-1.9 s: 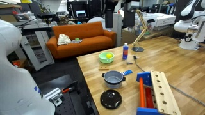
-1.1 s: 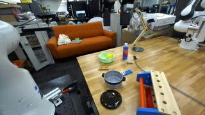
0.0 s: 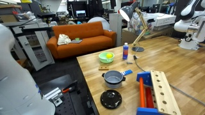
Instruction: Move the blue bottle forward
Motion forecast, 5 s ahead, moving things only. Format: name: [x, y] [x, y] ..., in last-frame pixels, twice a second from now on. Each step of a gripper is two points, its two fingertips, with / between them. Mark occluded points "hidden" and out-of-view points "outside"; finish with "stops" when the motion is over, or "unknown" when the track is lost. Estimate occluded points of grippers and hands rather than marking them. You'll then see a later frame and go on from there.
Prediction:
gripper: [114, 7]/[102, 10] [114, 7]/[102, 10] [114, 13]/[103, 15] [116, 17]/[105, 18] [116, 18]/[106, 19] [121, 22]/[110, 23] [122, 22]/[112, 24] [122, 24]/[113, 25] [124, 32]/[115, 32] [124, 32]/[115, 32] [127, 35]/[118, 34]

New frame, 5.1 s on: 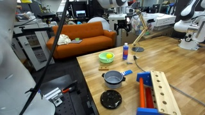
gripper: [127, 36]/[118, 35] [128, 40]/[120, 39] [129, 42]/[121, 41] [130, 42]/[121, 41] [131, 47]/[123, 46] [129, 48]/[121, 46] [129, 49]/[122, 48] [128, 50]/[124, 49] [129, 48]/[125, 46] stops

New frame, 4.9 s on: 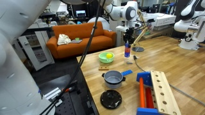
blue bottle: [127, 50] [132, 52] [132, 52] [132, 53] [132, 52] [131, 50] [135, 51] [140, 53] [145, 55] [148, 57] [150, 59]
gripper: [129, 48]/[126, 46] [133, 50]/[131, 48] [133, 50]/[132, 48] [133, 51]/[132, 49] [131, 49]/[131, 47] [132, 48]/[132, 46] [133, 49]/[134, 47] [140, 50]/[142, 49] [144, 52]/[147, 50] [148, 55]/[152, 53] [149, 58]/[153, 56]

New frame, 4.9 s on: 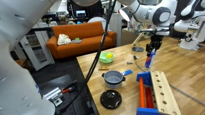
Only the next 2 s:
gripper: [149, 57]/[153, 55] [149, 59]/[154, 57] [150, 54]/[157, 50] [145, 45]/[151, 41] [140, 44]/[146, 40]

